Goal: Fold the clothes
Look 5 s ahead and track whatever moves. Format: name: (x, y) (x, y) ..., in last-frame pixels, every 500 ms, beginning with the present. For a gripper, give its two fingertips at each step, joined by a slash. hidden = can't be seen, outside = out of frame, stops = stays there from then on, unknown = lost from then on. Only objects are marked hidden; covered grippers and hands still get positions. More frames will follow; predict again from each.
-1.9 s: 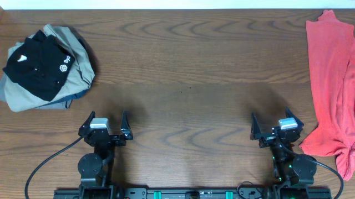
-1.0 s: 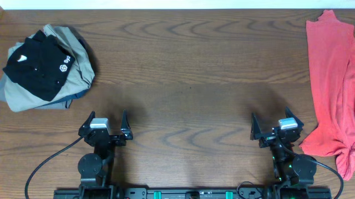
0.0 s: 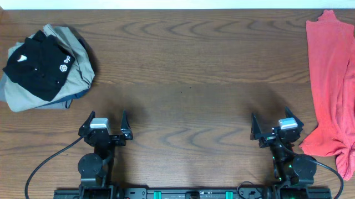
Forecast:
red t-shirt: (334, 91) (334, 91) (334, 91) (334, 91) (334, 91) (333, 90) (307, 93) (265, 99) (257, 100) (257, 100) (242, 95)
robot's left gripper: (95, 113)/(124, 113) (95, 113)/(124, 112) (96, 114)/(124, 111) (98, 115)/(125, 111) (98, 117)/(125, 112) (98, 117)/(125, 112) (96, 109)/(124, 104) (96, 103)/(123, 97) (141, 97)/(163, 94) (186, 110)/(200, 109) (160, 81)/(161, 81)
robot's right gripper: (253, 114)/(283, 108) (256, 110)/(288, 104) (268, 114)/(300, 116) (261, 108)/(290, 110) (293, 132)/(316, 148) (308, 148)/(308, 148) (217, 96)/(217, 96) (221, 104)/(245, 104) (267, 112)/(294, 122) (272, 117)/(299, 129) (273, 117)/(299, 129)

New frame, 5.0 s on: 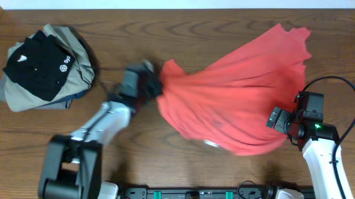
red t-shirt: (242, 95) (189, 82) (189, 82) (189, 82) (189, 82) (189, 82) (189, 82) (188, 83) (187, 85) (184, 85) (166, 93)
robot's left gripper: (160, 81)/(161, 81) (134, 103)/(153, 89) (166, 130)/(188, 121) (157, 139)/(158, 139) (120, 125)/(129, 118) (169, 134)/(189, 124) (184, 137)/(198, 123) (174, 140)/(175, 140) (159, 147)/(175, 134) (152, 141)/(153, 141) (117, 138)/(118, 138)
robot's right gripper: (273, 117)/(299, 129) (273, 117)/(299, 129) (272, 117)/(299, 129) (270, 114)/(295, 124) (254, 106)/(273, 112) (251, 107)/(271, 114) (251, 111)/(271, 117) (251, 112)/(272, 118) (252, 112)/(273, 119) (253, 114)/(272, 120) (249, 101)/(267, 106)

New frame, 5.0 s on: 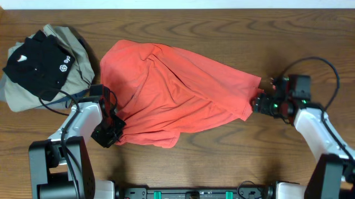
red t-shirt: (166, 93) (166, 93) (174, 89) (181, 85) (183, 84) (183, 84) (183, 82) (184, 83) (184, 83) (192, 85) (208, 87)
robot's left gripper: (117, 138)/(118, 138) (121, 138)/(121, 138) (121, 138)/(122, 138) (123, 138)/(123, 138) (123, 137)/(123, 137) (123, 137)/(123, 137) (123, 137)/(123, 137) (123, 137)/(123, 137) (123, 137)/(123, 137) (124, 133)/(124, 133) (121, 120)/(128, 117)
robot's right gripper: (249, 101)/(267, 106) (234, 111)/(251, 114) (237, 110)/(237, 110) (280, 57)/(289, 61) (273, 77)/(287, 82) (266, 89)/(280, 93) (282, 69)/(292, 73) (280, 90)/(292, 95) (285, 85)/(290, 87) (293, 100)/(293, 100) (315, 119)/(315, 119)

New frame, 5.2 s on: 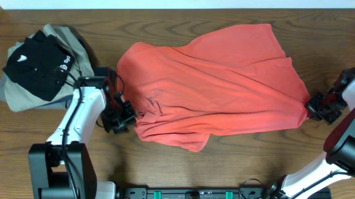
red t-shirt: (214, 88) (214, 88) (215, 88) (213, 83) (207, 73) (210, 82) (207, 63) (207, 29) (224, 51) (226, 84) (225, 85)
robot's left gripper: (131, 130)/(138, 126) (158, 143)/(171, 134) (164, 141)/(164, 141) (136, 106)/(137, 106) (85, 75)/(86, 75) (66, 38)/(66, 38) outside outside (128, 74)/(128, 74) (138, 138)/(138, 138) (137, 90)/(137, 90)
robot's right gripper: (309, 116)/(309, 116) (306, 115)/(306, 115) (305, 116)/(305, 116) (318, 96)/(318, 96) outside outside (344, 6)/(344, 6) outside (349, 80)/(349, 80) (334, 137)/(334, 137) (331, 107)/(331, 107)

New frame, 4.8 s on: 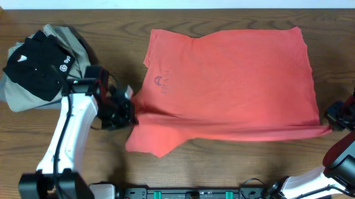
red t-shirt: (225, 88) (226, 81) (228, 73) (229, 72) (229, 88) (227, 98) stops
robot's left gripper: (137, 120)/(137, 120) (135, 84)/(145, 78) (128, 101)/(142, 94) (129, 97)/(142, 91) (135, 115)/(135, 115) (124, 122)/(130, 119) (123, 113)/(135, 108) stops
robot's right gripper: (333, 127)/(333, 127) (324, 84)/(336, 94) (315, 99)/(325, 106) (311, 111)/(312, 111) (318, 130)/(318, 130) (323, 131)/(328, 135) (321, 119)/(330, 127) (311, 126)/(316, 130) (310, 124)/(317, 131) (313, 121)/(320, 128) (316, 125)/(316, 125)

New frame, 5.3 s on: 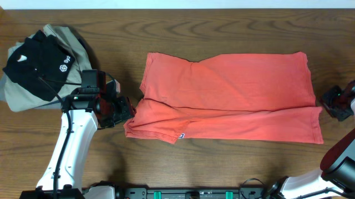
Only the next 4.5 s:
robot's left gripper: (124, 114)/(135, 110) (128, 113)/(140, 110) (157, 120)/(170, 122) (169, 137)/(183, 142) (169, 138)/(179, 143) (174, 140)/(174, 140) (165, 111)/(176, 114) (167, 139)/(180, 146) (168, 139)/(179, 145) (170, 135)/(170, 135)
robot's right gripper: (323, 101)/(328, 108) (316, 114)/(318, 117) (304, 123)/(310, 129) stops

